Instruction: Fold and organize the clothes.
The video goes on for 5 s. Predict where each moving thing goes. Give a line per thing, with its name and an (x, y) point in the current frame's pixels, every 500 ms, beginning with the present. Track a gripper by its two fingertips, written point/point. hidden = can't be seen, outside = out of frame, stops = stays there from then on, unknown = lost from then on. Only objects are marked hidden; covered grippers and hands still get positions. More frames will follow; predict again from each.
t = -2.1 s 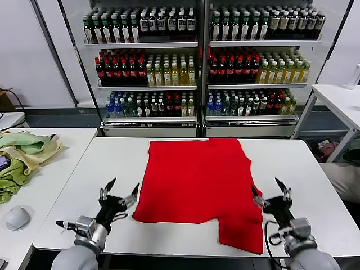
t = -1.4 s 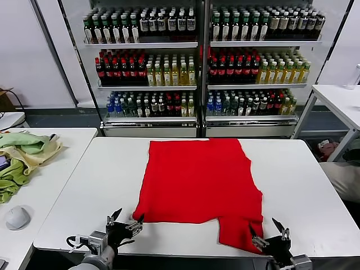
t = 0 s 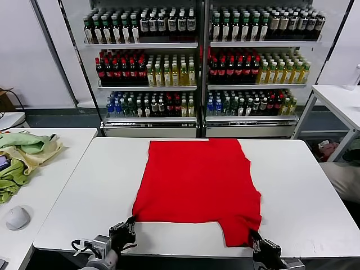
red T-shirt with bear print: (199, 187) (195, 194) (191, 194) (191, 184) (191, 182) (191, 182) (191, 183) (191, 183) (191, 183) (191, 184) (190, 192)
robot's left gripper: (134, 217)/(135, 217) (122, 226)/(124, 226) (113, 221)/(114, 221) (124, 201)/(125, 201) (127, 187)/(128, 187) (131, 183)/(134, 184) (115, 184)/(129, 187) (116, 195)/(136, 198) (121, 201)/(135, 204) (128, 205)/(130, 205) (123, 218)/(124, 218)
robot's right gripper: (253, 232)/(252, 232) (255, 236)/(253, 236) (253, 214)/(251, 215) (252, 199)/(250, 200) (246, 198)/(245, 199) (247, 200)/(242, 202) (260, 203)/(241, 207) (260, 213)/(237, 216) (252, 217)/(239, 218) (247, 219)/(245, 219) (252, 226)/(250, 226)

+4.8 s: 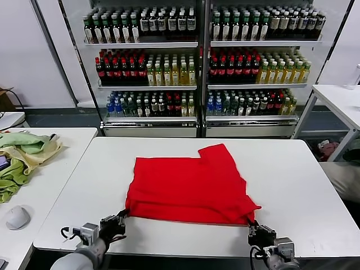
red T-shirt with bear print: (190, 188) (189, 198) (188, 202) (188, 203) (188, 203) (188, 203) (188, 203) (188, 203) (185, 201) (183, 201) (183, 205)
robot's left gripper: (125, 211)/(127, 212) (121, 223)/(122, 224) (116, 215)/(128, 219) (117, 190)/(138, 197) (120, 172)/(139, 176) (118, 167)/(136, 171) (119, 167)/(136, 170) (121, 168)/(136, 171) (129, 170)/(133, 171) (127, 167)/(128, 167) (122, 175)/(123, 175)
robot's right gripper: (251, 220)/(249, 221) (255, 231)/(251, 232) (262, 217)/(243, 222) (253, 177)/(230, 181) (236, 151)/(216, 154) (233, 147)/(215, 148) (232, 151)/(214, 152) (226, 154)/(214, 154) (221, 155)/(219, 155) (223, 151)/(222, 151) (232, 167)/(230, 167)

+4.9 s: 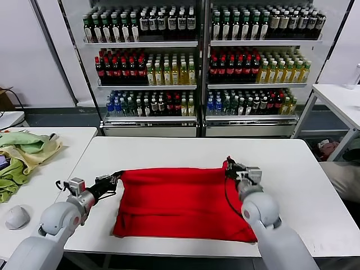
red T-shirt with bear print: (183, 204) (183, 211) (183, 213) (183, 214) (183, 214) (183, 214) (183, 214) (171, 213) (142, 209) (132, 208) (142, 209)
robot's left gripper: (122, 172)/(123, 172) (121, 187)/(122, 187) (120, 197)/(121, 197) (118, 198)/(121, 200) (111, 193)/(127, 197) (110, 204)/(131, 203) (119, 209)/(132, 207) (125, 208)/(127, 207) (93, 195)/(95, 195) (73, 182)/(75, 182) (130, 189)/(132, 189)
robot's right gripper: (230, 163)/(228, 163) (239, 182)/(237, 183) (242, 196)/(241, 196) (244, 206)/(238, 207) (251, 199)/(230, 202) (251, 200)/(227, 204) (252, 201)/(227, 205) (251, 202)/(226, 206) (252, 200)/(227, 204) stops

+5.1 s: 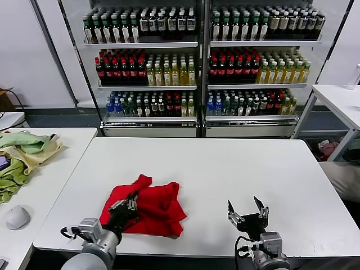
red T-shirt with bear print: (145, 209) (145, 209) (146, 210) (146, 210) (146, 210) (145, 210) (141, 209) (143, 205) (147, 200) (145, 195) (122, 192)
robot's left gripper: (136, 191)/(138, 191) (154, 194)/(159, 194) (148, 185)/(166, 185) (104, 195)/(127, 195) (101, 204)/(122, 203) (111, 205)/(122, 205) (114, 203)/(116, 203) (78, 177)/(80, 177) (135, 189)/(137, 189) (168, 182)/(170, 181) (134, 166)/(136, 166)
robot's right gripper: (254, 199)/(228, 203) (252, 200)/(227, 204) (252, 196)/(226, 201) (252, 195)/(227, 200) (252, 196)/(227, 200) (252, 197)/(227, 202) (253, 195)/(228, 200) (253, 193)/(228, 197) (253, 194)/(228, 198) (251, 192)/(226, 197) (250, 190)/(225, 194)

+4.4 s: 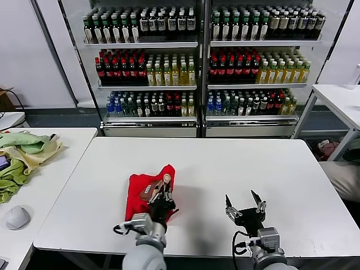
red T-shirt with bear print: (150, 196) (127, 193) (104, 189) (94, 188) (129, 192) (149, 193) (152, 195) (151, 195) (152, 194) (165, 193) (186, 191)
robot's left gripper: (166, 185)/(168, 184) (148, 168)/(150, 168) (70, 156)/(73, 157) (104, 174)/(106, 175) (140, 172)/(143, 173) (160, 170)/(176, 174) (110, 165)/(135, 169) (86, 164)/(112, 166) (89, 163)/(116, 167) (99, 159)/(125, 165) (110, 144)/(135, 153)
robot's right gripper: (251, 192)/(226, 197) (250, 190)/(225, 195) (250, 187)/(225, 191) (251, 188)/(226, 192) (250, 187)/(225, 192) (252, 183)/(227, 188) (225, 182)/(203, 186) (195, 190)/(177, 194) (179, 192)/(173, 194) (211, 183)/(209, 184) (242, 178)/(233, 181)

